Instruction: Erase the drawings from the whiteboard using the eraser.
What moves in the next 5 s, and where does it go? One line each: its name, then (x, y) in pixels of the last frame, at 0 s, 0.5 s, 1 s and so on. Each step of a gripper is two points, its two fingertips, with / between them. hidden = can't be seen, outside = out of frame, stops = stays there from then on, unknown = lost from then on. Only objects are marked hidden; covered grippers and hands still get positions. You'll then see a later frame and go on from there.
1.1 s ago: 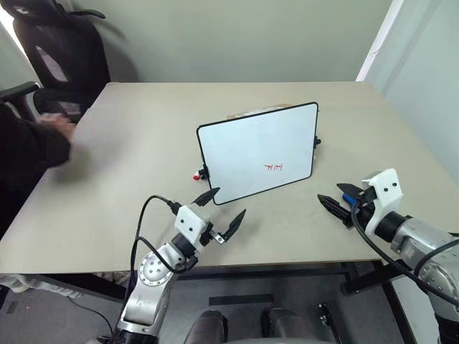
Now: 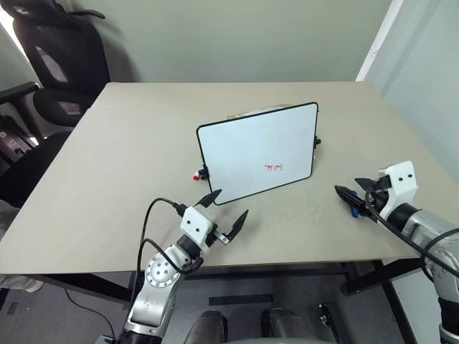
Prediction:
blue bone-shaped eraser: (357, 204) (357, 204) (357, 204) (343, 194) (303, 171) (293, 170) (284, 169) (276, 172) (269, 160) (264, 163) (264, 168)
right gripper: (334, 186)/(354, 179) (344, 195)/(359, 190) (349, 202)/(358, 198) (337, 194)/(344, 190) (296, 170)/(304, 167) (287, 169)/(295, 166) (278, 169)/(286, 165) (270, 172)/(278, 169) (263, 161)/(271, 157) (259, 164)/(267, 160) (258, 168)/(266, 165)

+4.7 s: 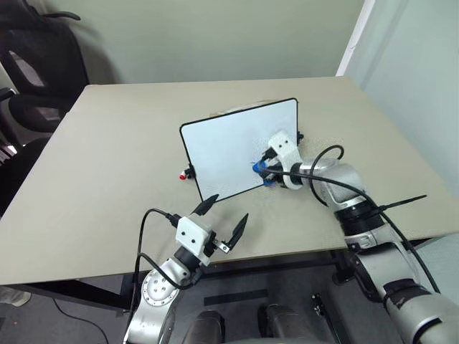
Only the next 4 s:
blue bone-shaped eraser: (265, 173) (263, 164) (263, 163) (259, 164) (257, 164) (262, 170) (269, 164) (298, 177) (328, 190)
right gripper: (259, 174)/(267, 171) (257, 165)/(265, 161) (257, 164)/(265, 161) (254, 165)/(262, 161) (252, 166)/(260, 161) (256, 171)/(264, 167) (263, 164)/(271, 161) (292, 177)/(300, 173) (321, 190)/(329, 186)

